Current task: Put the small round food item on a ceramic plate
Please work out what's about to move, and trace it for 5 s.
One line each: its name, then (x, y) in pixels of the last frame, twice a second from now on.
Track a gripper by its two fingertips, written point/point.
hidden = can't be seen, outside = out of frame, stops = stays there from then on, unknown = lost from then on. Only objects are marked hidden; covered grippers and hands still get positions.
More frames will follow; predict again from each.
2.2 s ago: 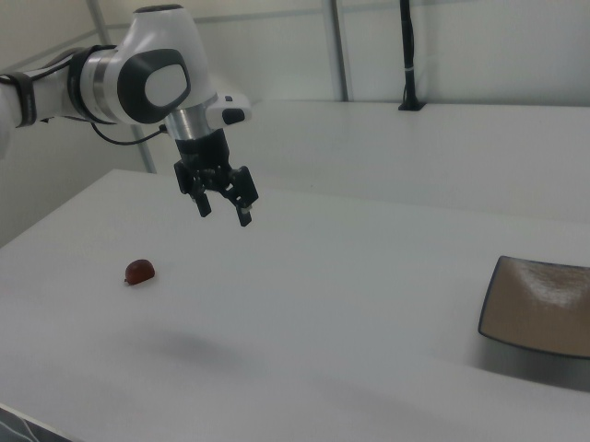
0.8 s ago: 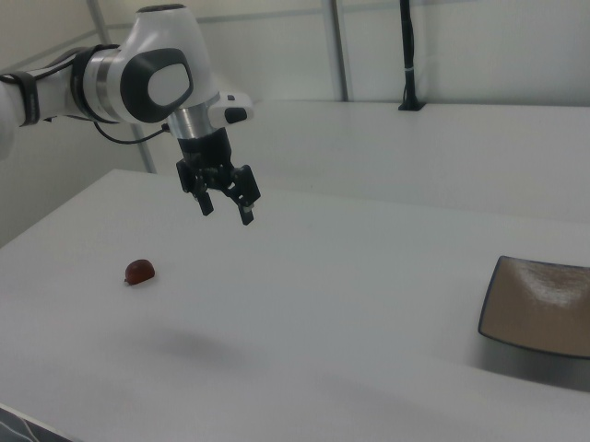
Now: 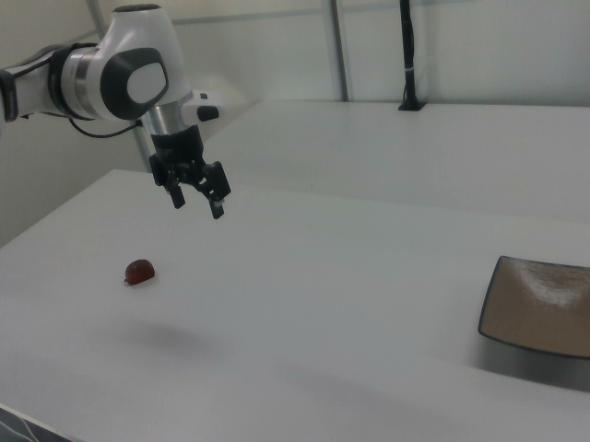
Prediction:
small reddish-brown food item: (139, 272) (139, 272) (139, 272) (139, 272) (139, 272) (139, 272) (139, 272) (139, 272) (139, 272) (143, 268) (151, 261)
gripper: (221, 217)/(185, 208) (193, 218)/(160, 208) (183, 224)/(154, 211) (172, 223)/(150, 205) (152, 233)/(137, 213) (156, 236)/(145, 213) (149, 257)/(137, 237) (151, 269)/(138, 249) (151, 278)/(137, 259) (151, 282)/(142, 271) (152, 273)/(149, 269)

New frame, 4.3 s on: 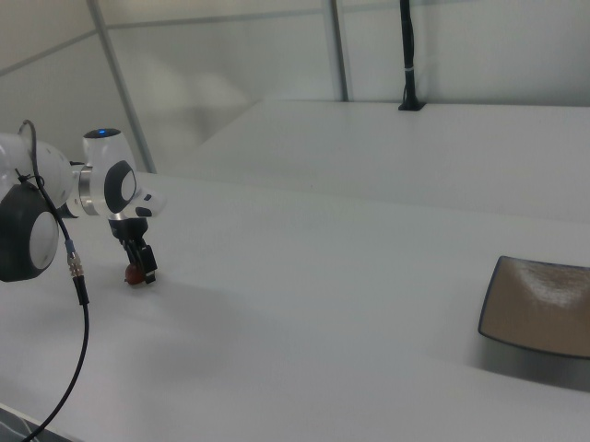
small reddish-brown food item: (139, 272) (147, 264) (156, 257) (164, 250) (233, 249) (305, 248) (378, 248) (439, 253) (473, 266) (499, 281) (533, 301)
gripper: (151, 281)/(137, 264) (151, 275)/(147, 270) (151, 271)/(149, 269) (173, 254)/(169, 253) (247, 237)/(243, 237) (315, 244)/(310, 245) (388, 248)/(383, 249) (452, 249)/(447, 249) (521, 261)/(516, 261) (561, 290)/(530, 282) (565, 294)/(515, 282)

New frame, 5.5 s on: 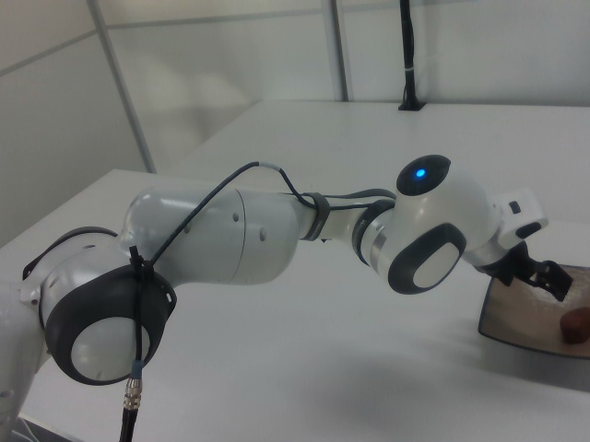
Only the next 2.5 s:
gripper: (564, 296)/(514, 283) (530, 309)/(481, 292) (476, 278)/(429, 256) (404, 251)/(362, 228) (308, 225)/(268, 206) (249, 211)/(208, 198)

